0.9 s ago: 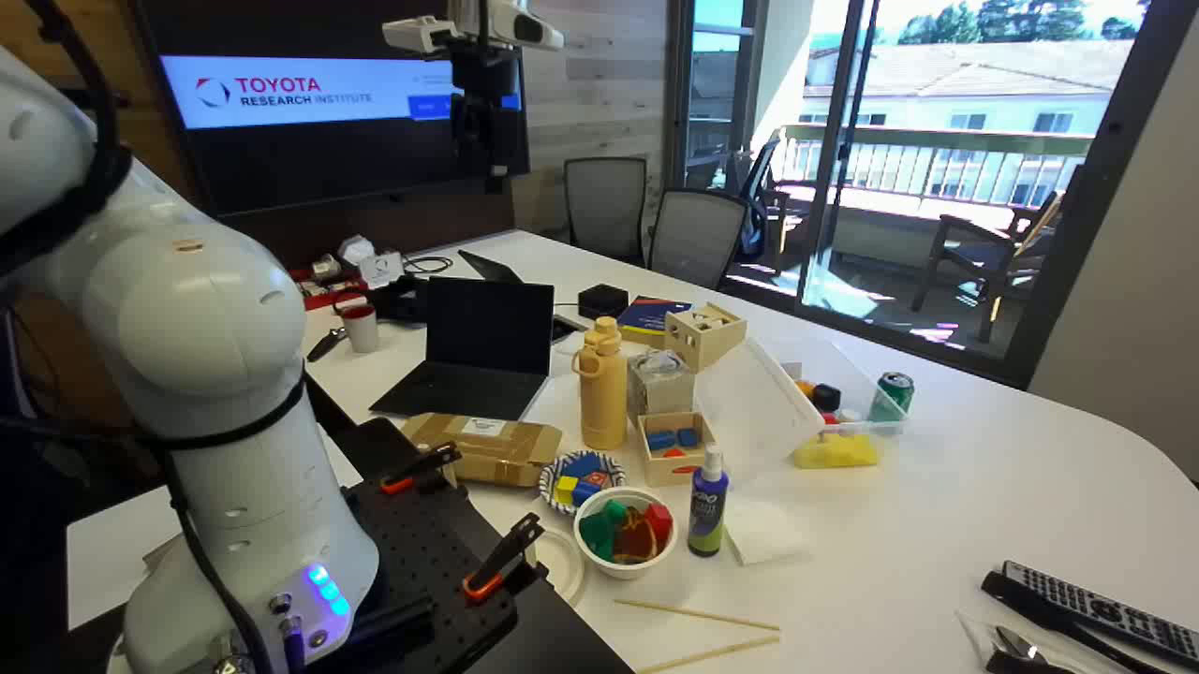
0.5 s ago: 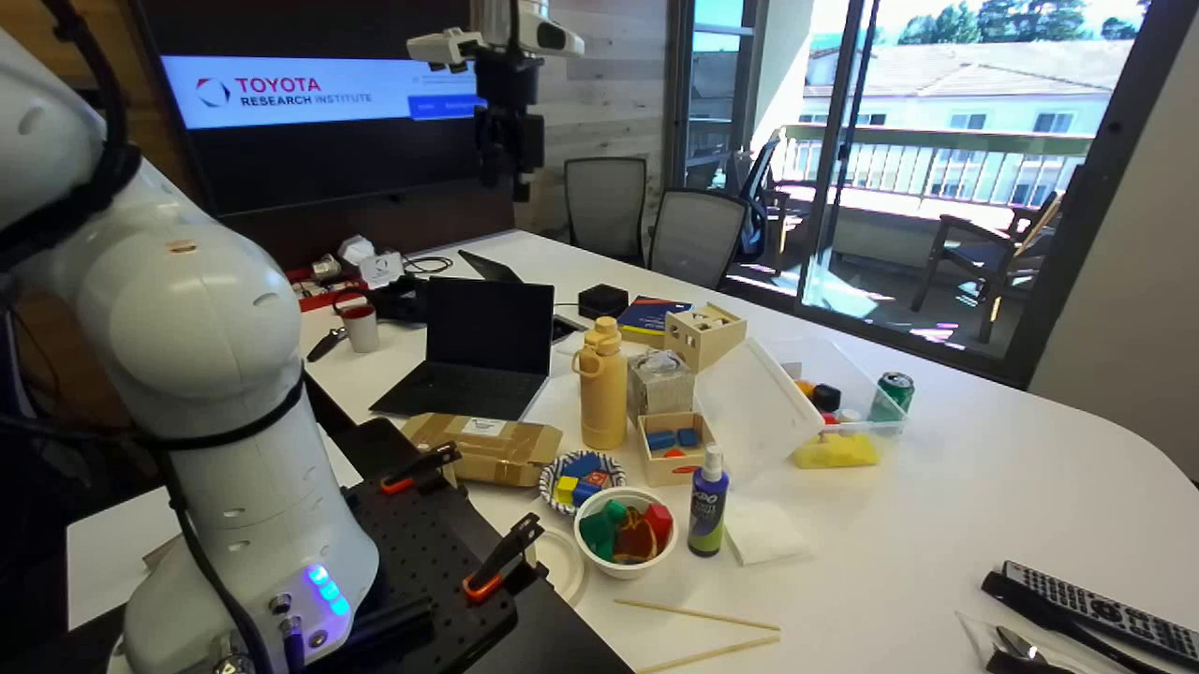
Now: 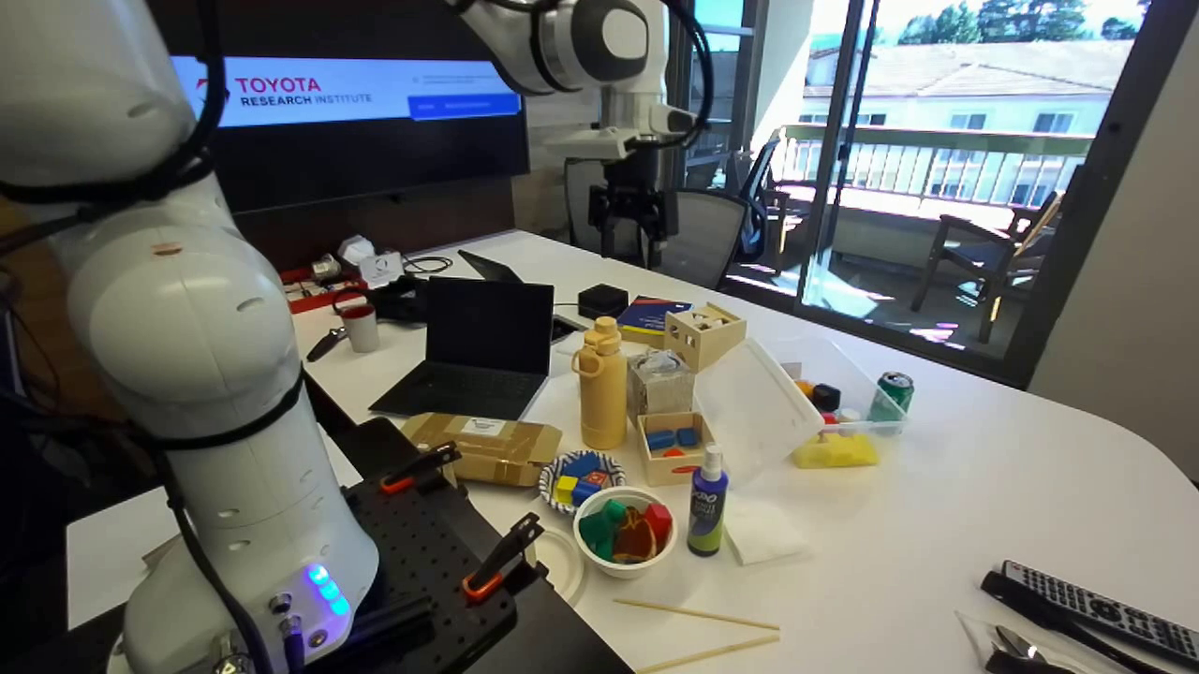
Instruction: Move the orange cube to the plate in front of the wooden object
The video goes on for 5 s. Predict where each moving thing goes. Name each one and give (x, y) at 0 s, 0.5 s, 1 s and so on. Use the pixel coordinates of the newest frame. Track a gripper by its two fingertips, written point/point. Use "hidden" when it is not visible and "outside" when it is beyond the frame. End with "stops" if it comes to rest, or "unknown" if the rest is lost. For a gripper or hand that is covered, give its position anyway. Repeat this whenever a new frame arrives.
gripper: (652, 264)/(608, 255) (694, 341)/(650, 323) (676, 394)/(637, 372) (678, 431)/(644, 406) (692, 447)/(659, 420) (693, 437)/(661, 410) (688, 448)/(656, 421) (686, 453)/(655, 425) (681, 458)/(651, 431) (674, 459)/(654, 441) (669, 459)/(658, 449)

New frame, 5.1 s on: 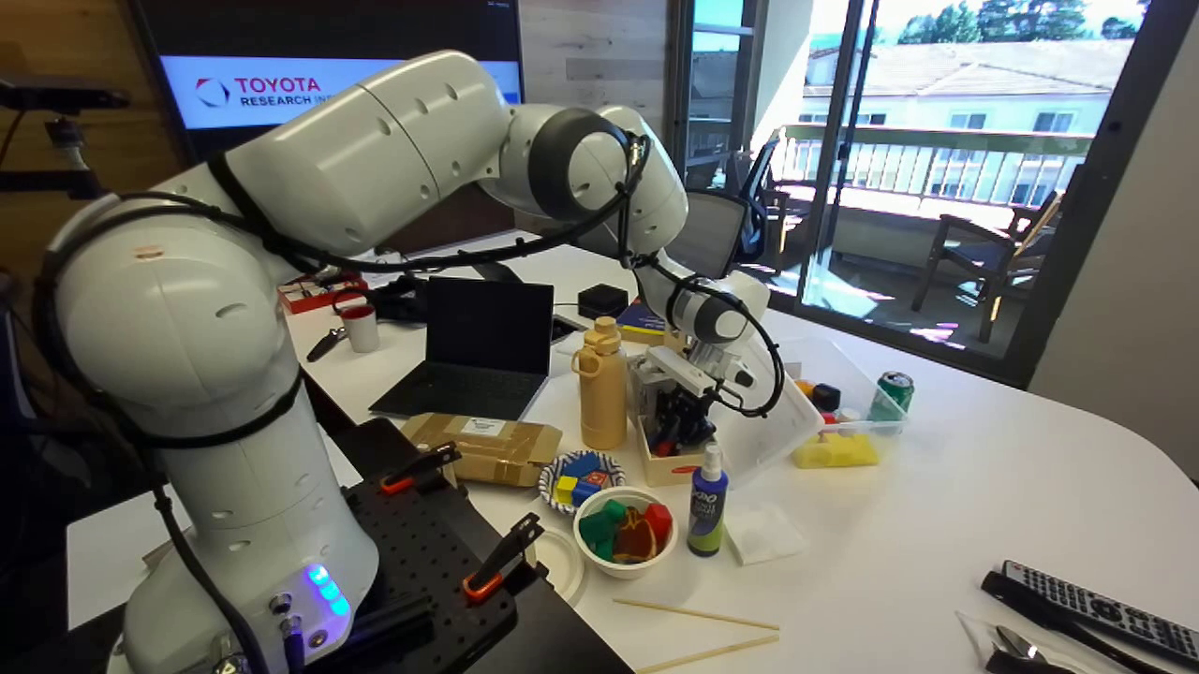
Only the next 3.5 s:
orange cube: (667, 449) (672, 411) (634, 406) (600, 430) (582, 456) (591, 470) (603, 475) (611, 477)
gripper: (670, 456)/(660, 446) (677, 416)/(666, 406) (633, 408)/(626, 398) (597, 431)/(596, 421) (571, 452)/(573, 442) (582, 469)/(585, 458) (596, 471)/(598, 460) (596, 475)/(602, 447)

